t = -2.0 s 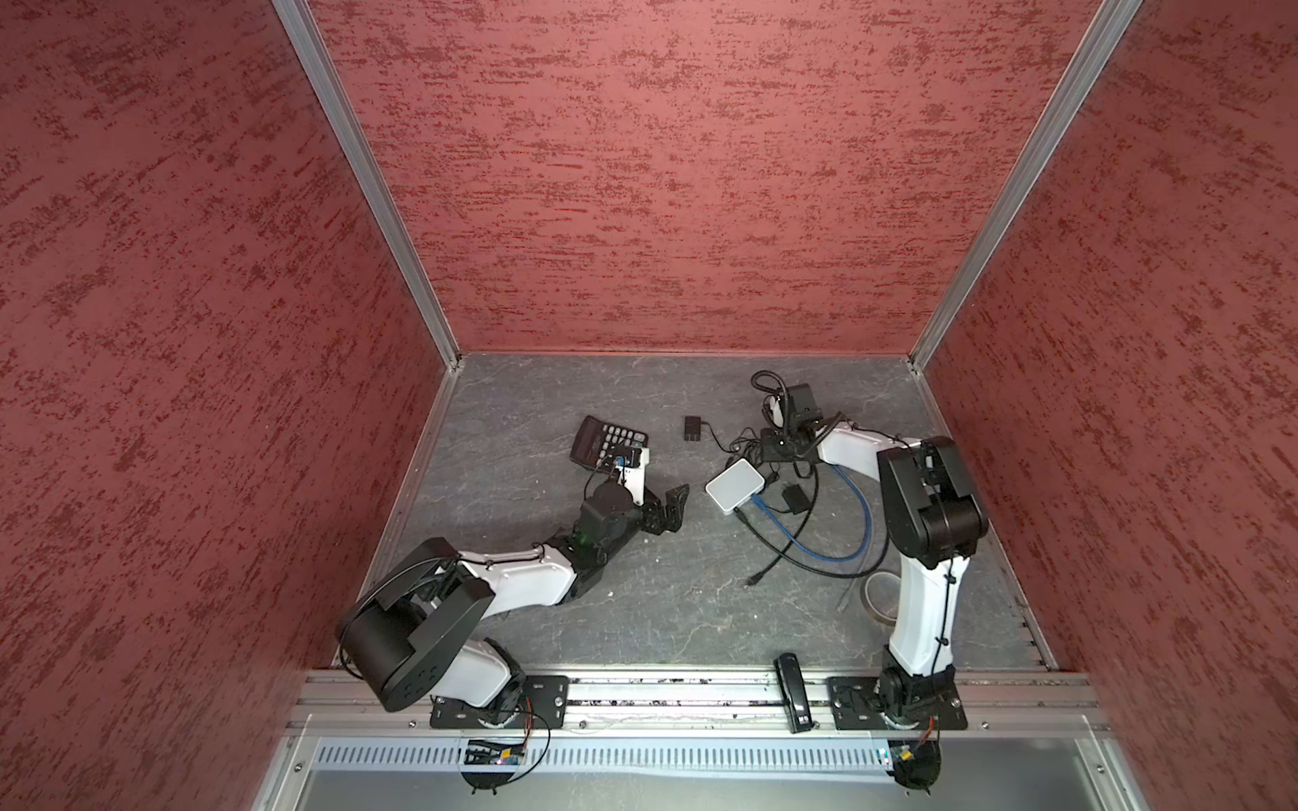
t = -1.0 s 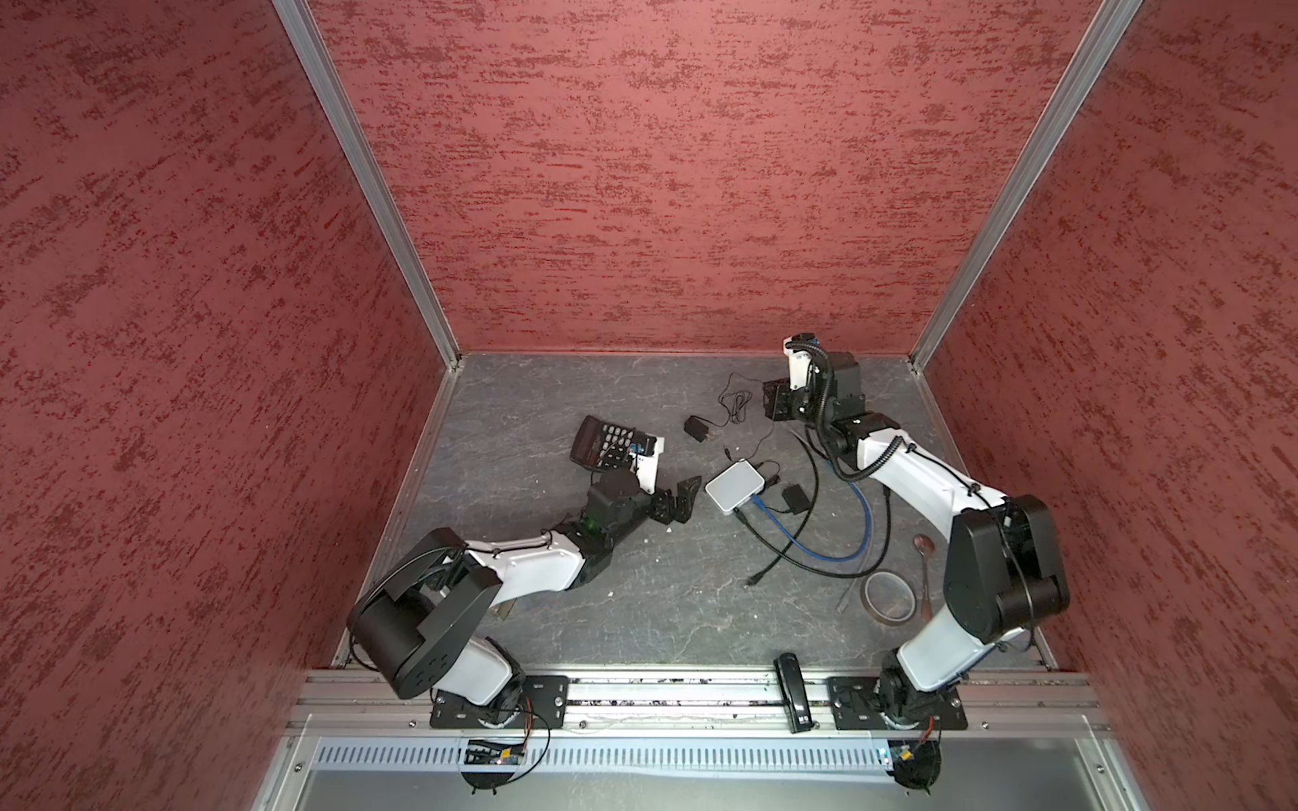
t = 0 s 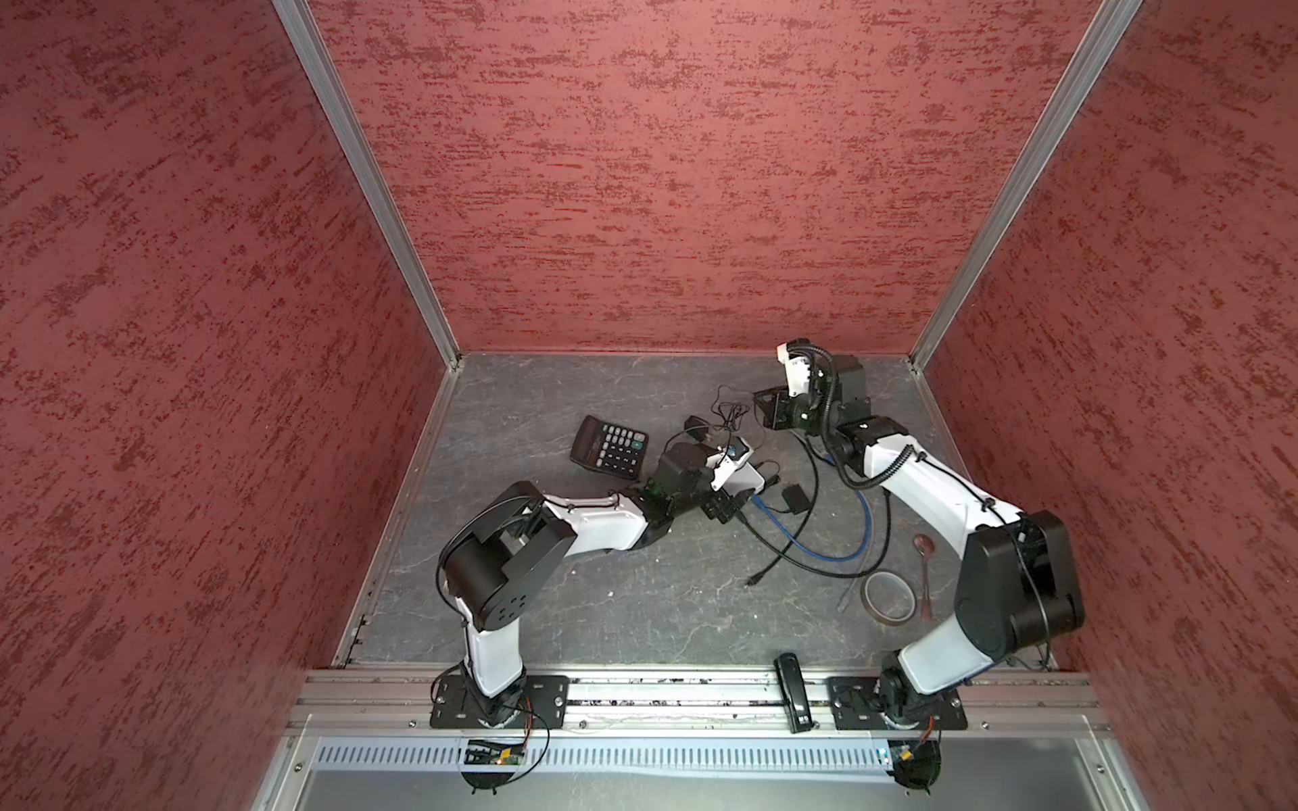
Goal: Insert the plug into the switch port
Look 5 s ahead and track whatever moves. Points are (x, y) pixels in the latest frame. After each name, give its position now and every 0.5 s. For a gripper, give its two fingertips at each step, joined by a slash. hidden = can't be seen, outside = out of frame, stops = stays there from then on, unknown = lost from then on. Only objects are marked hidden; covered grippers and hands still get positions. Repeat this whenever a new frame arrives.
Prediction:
robot's left gripper: (723, 454)/(752, 490) (737, 457)/(749, 472) (738, 465)/(739, 466) (715, 436)/(716, 436) (708, 443)/(709, 443) (702, 447)/(703, 447) (702, 448)/(702, 448) (702, 448)/(703, 448) (689, 453)/(706, 449) (651, 450)/(693, 452) (625, 453)/(668, 475)
robot's right gripper: (756, 395)/(756, 395) (753, 402)/(753, 402) (753, 401)/(754, 401) (760, 421)/(768, 418) (715, 479)/(724, 471) (695, 480)/(705, 472) (694, 473)/(700, 469) (692, 472)/(697, 469) (693, 471)/(694, 471) (706, 477)/(707, 477) (712, 479)/(713, 479)

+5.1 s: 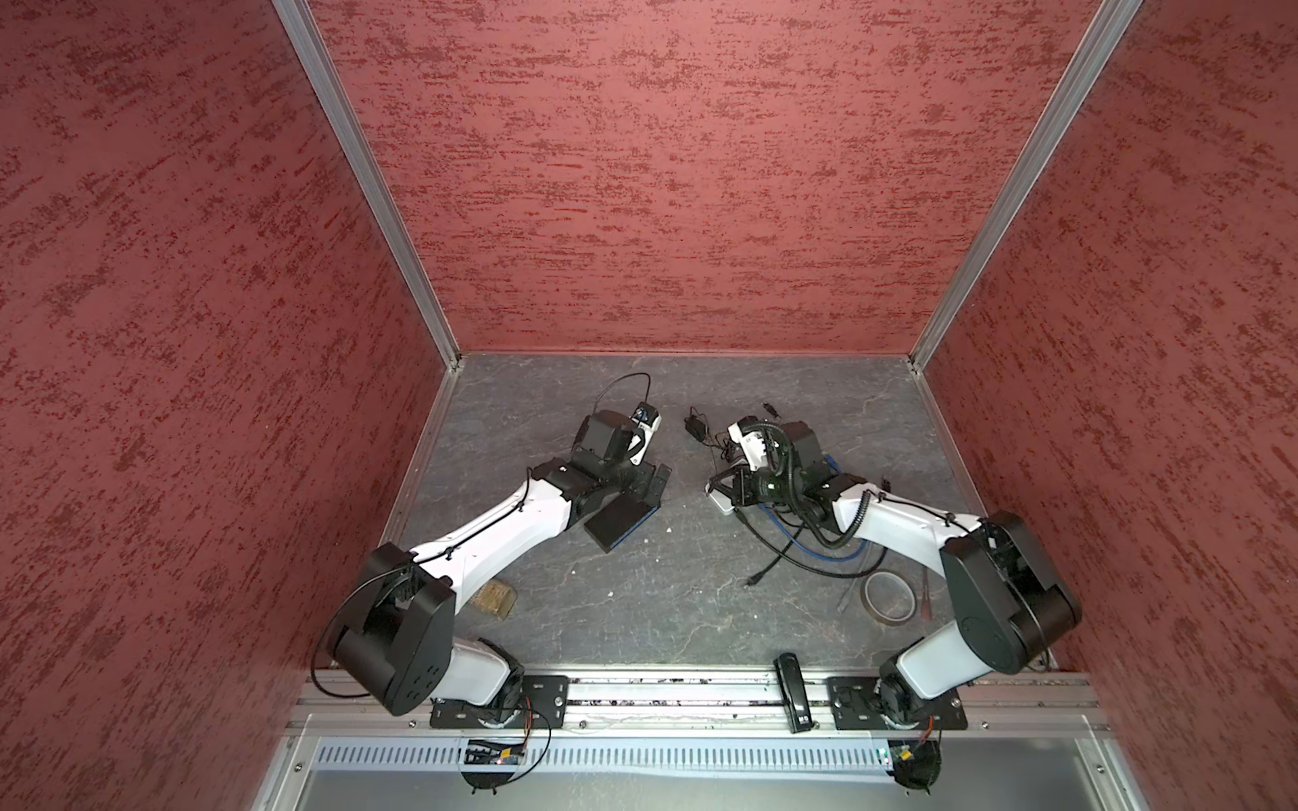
black network switch: (623, 515) (623, 515) (623, 515) (623, 516) (633, 517) (658, 515) (678, 537) (685, 538) (689, 531) stops
robot's left gripper: (624, 450)/(667, 474) (610, 491)/(647, 520) (600, 503)/(635, 533) (611, 504)/(637, 525) (620, 505)/(643, 527) (645, 501)/(666, 529) (676, 525)/(693, 557) (677, 515)/(697, 547) (681, 511)/(701, 542) stops
robot's right gripper: (713, 480)/(713, 480) (716, 488)/(716, 487) (716, 488)/(716, 488) (716, 488)/(716, 487) (714, 482)/(715, 482) (724, 475)/(725, 475) (722, 471)/(722, 470) (729, 494)/(729, 494) stops

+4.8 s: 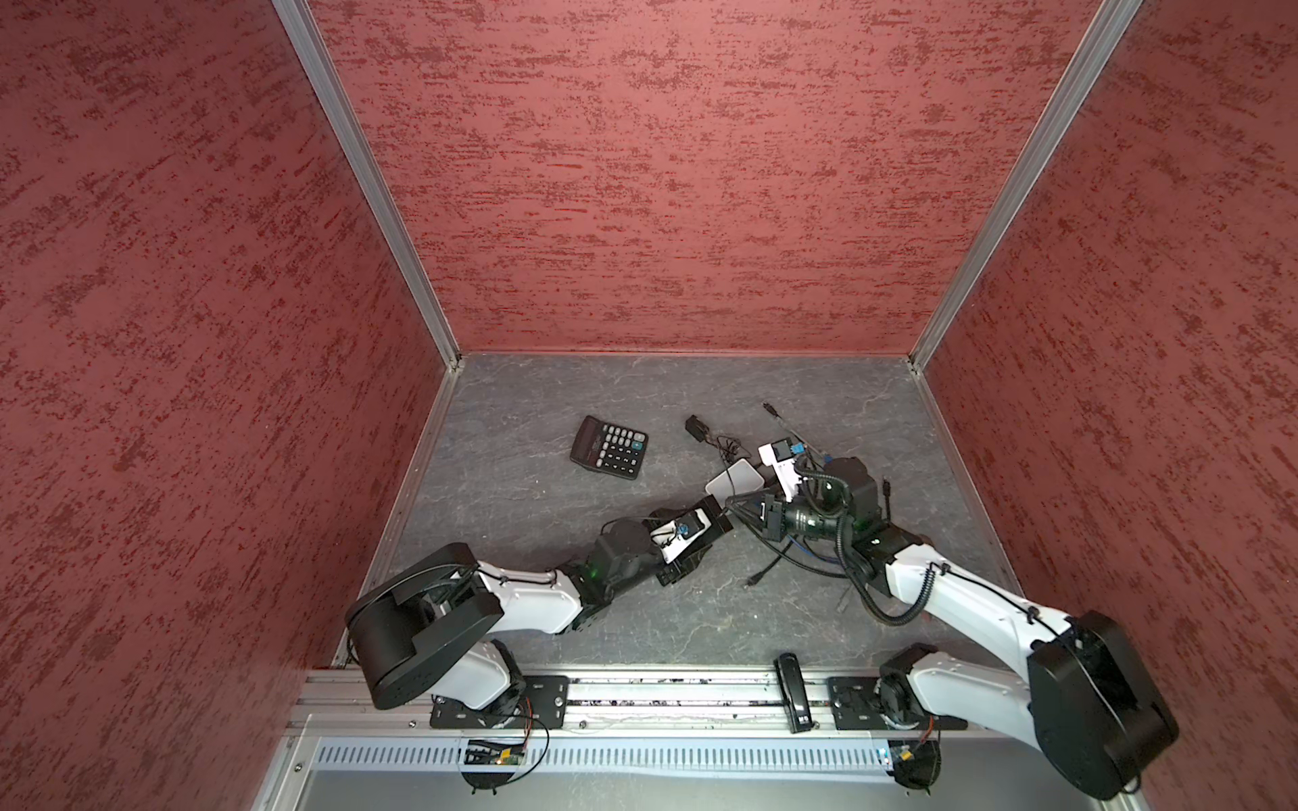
black network switch: (694, 527) (696, 519) (696, 514) (696, 508) (697, 501) (700, 494) (700, 490) (700, 487) (701, 485) (697, 489) (678, 504)
robot's left gripper: (689, 512)/(708, 544) (693, 509)/(715, 538) (689, 505)/(711, 535) (689, 495)/(712, 525) (692, 483)/(717, 511) (693, 480)/(718, 509) (694, 472)/(720, 501) (693, 469)/(719, 498) (696, 467)/(722, 496) (693, 471)/(718, 500) (658, 492)/(686, 516)
robot's right gripper: (726, 502)/(726, 502) (727, 494)/(727, 494) (722, 492)/(722, 492) (722, 482)/(722, 482) (723, 472)/(724, 472) (725, 471)/(726, 471) (725, 464)/(725, 463) (725, 462)/(725, 461) (727, 465)/(728, 464) (725, 466)/(726, 465) (716, 497)/(724, 494)

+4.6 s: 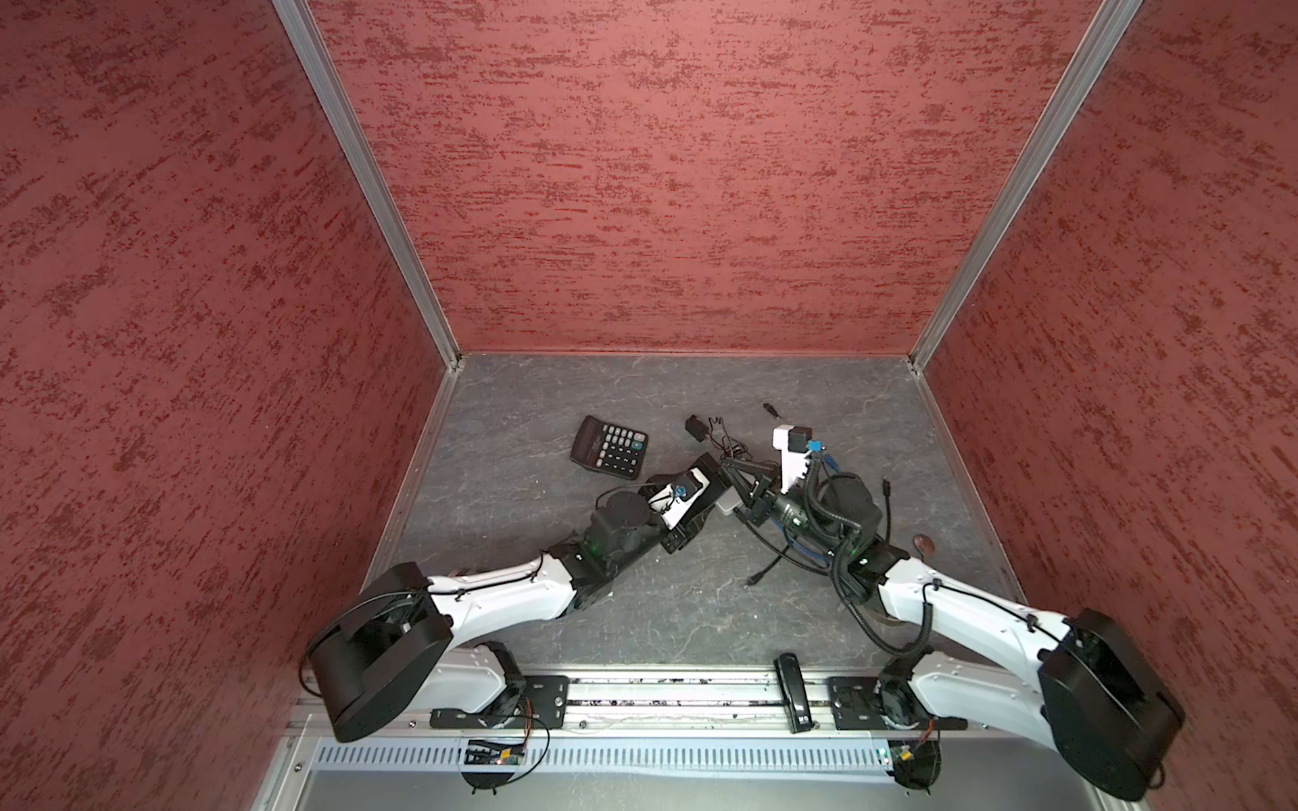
black network switch: (696, 491) (674, 508) (652, 524) (643, 539) stops
robot's left gripper: (687, 474)/(712, 503) (650, 487)/(680, 509) (628, 506)/(659, 520) (632, 526)/(662, 541) (632, 534)/(661, 548) (627, 528)/(666, 546) (622, 501)/(669, 520) (623, 499)/(672, 517) (627, 502)/(675, 522) stops
robot's right gripper: (721, 468)/(722, 467) (719, 508)/(730, 505) (740, 494)/(754, 489) (748, 494)/(761, 488) (747, 496)/(760, 488) (747, 495)/(760, 486) (741, 506)/(752, 495) (739, 532)/(745, 516) (755, 559)/(758, 541) (763, 574)/(764, 557) (762, 576)/(763, 559)

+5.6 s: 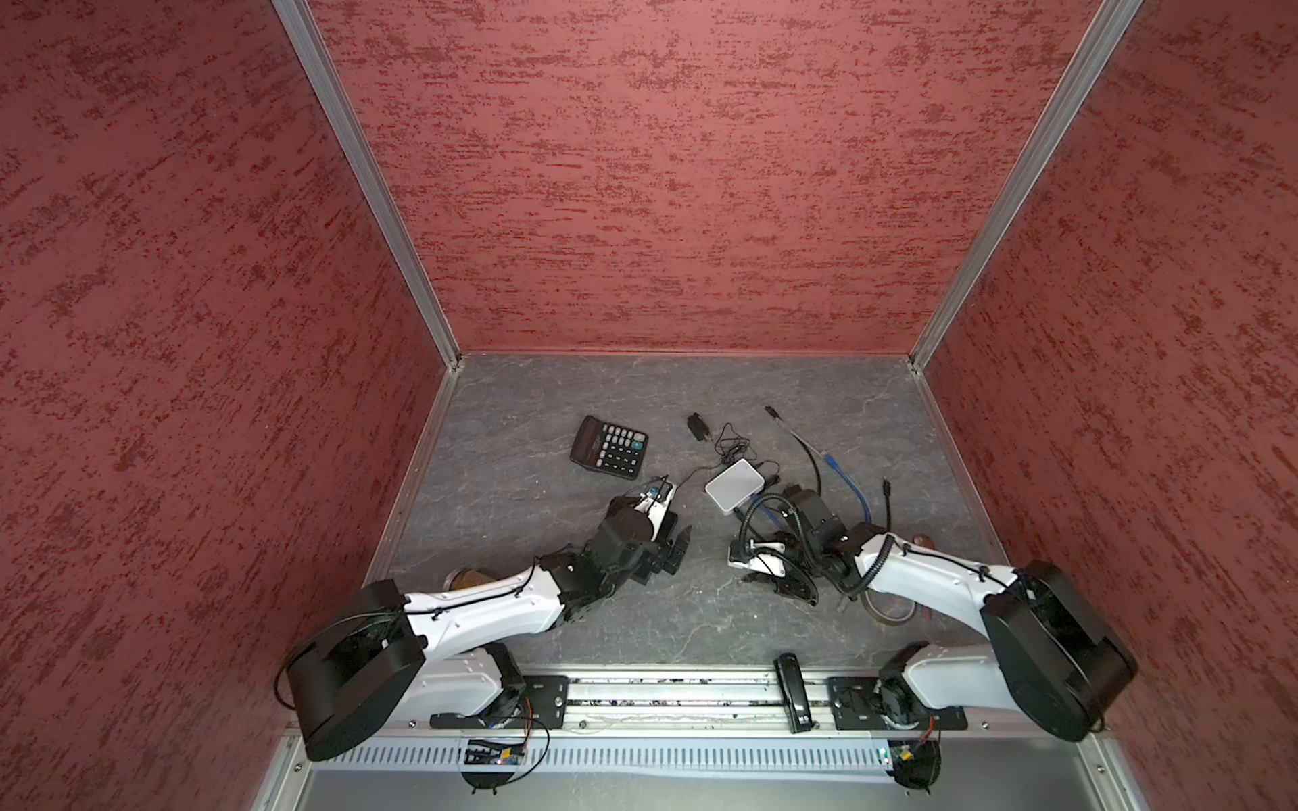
robot's left gripper: (644, 501)/(688, 528) (640, 499)/(683, 535) (647, 495)/(681, 542) (654, 483)/(682, 532) (672, 488)/(691, 539) (698, 509)/(705, 555) (715, 505)/(716, 541) (720, 510)/(718, 537) (721, 513)/(720, 531) (721, 523)/(720, 530) (720, 525)/(719, 531)
robot's right gripper: (758, 580)/(758, 570) (743, 565)/(743, 562) (731, 544)/(731, 541) (735, 538)/(735, 535) stops

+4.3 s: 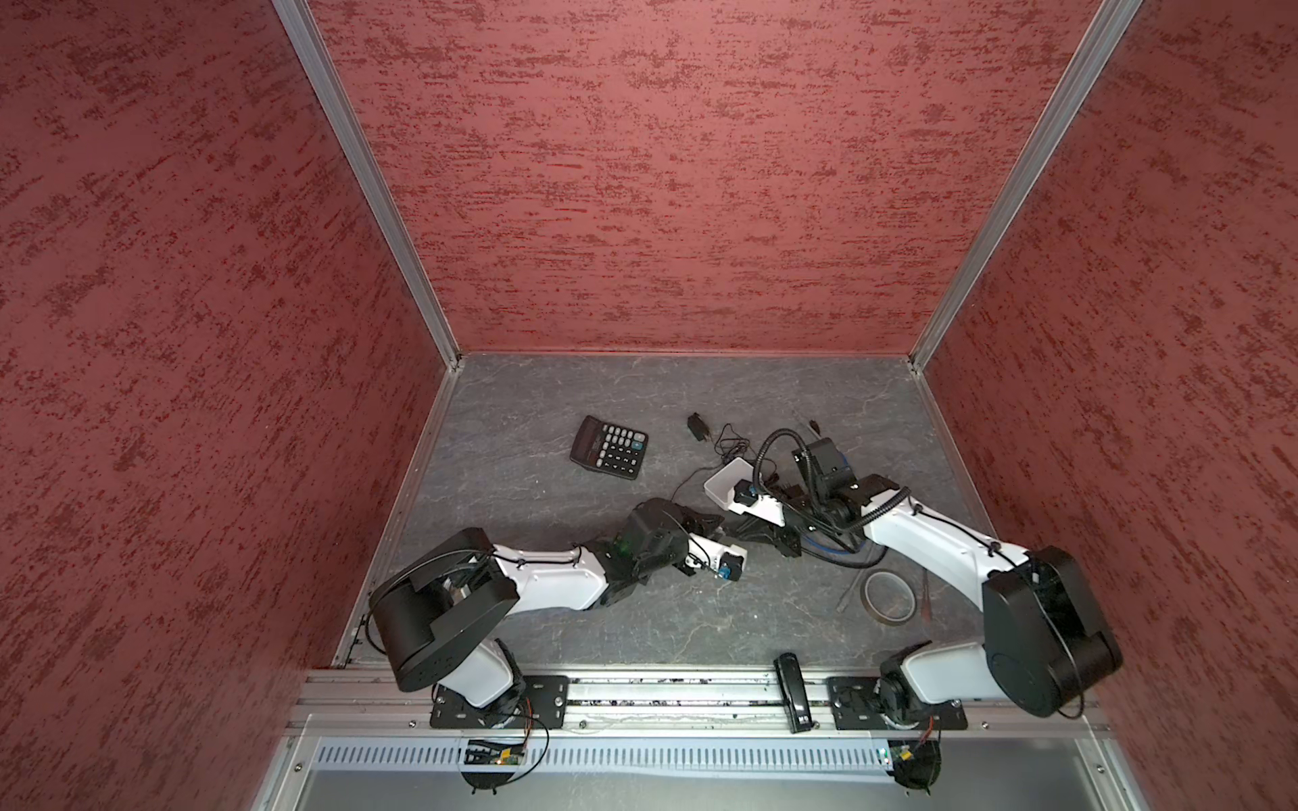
black ethernet cable: (819, 505) (817, 506) (815, 508) (813, 509) (810, 510) (806, 511) (805, 511) (803, 511) (801, 511) (796, 513) (791, 515)
robot's left gripper: (722, 518)/(721, 529) (720, 526)/(720, 531) (720, 521)/(720, 527) (709, 532)/(710, 538) (708, 539)/(709, 546) (711, 535)/(712, 541) (711, 535)/(712, 541) (707, 535)/(708, 541) (706, 535)/(707, 541) (705, 535)/(707, 542) (670, 498)/(687, 527)
robot's right gripper: (738, 536)/(738, 534) (738, 537)/(738, 534) (738, 541)/(739, 522) (741, 540)/(743, 515) (734, 545)/(734, 522) (726, 550)/(725, 530) (721, 545)/(721, 528) (721, 543)/(720, 528) (719, 546)/(718, 533) (718, 542)/(718, 536) (705, 535)/(706, 529)

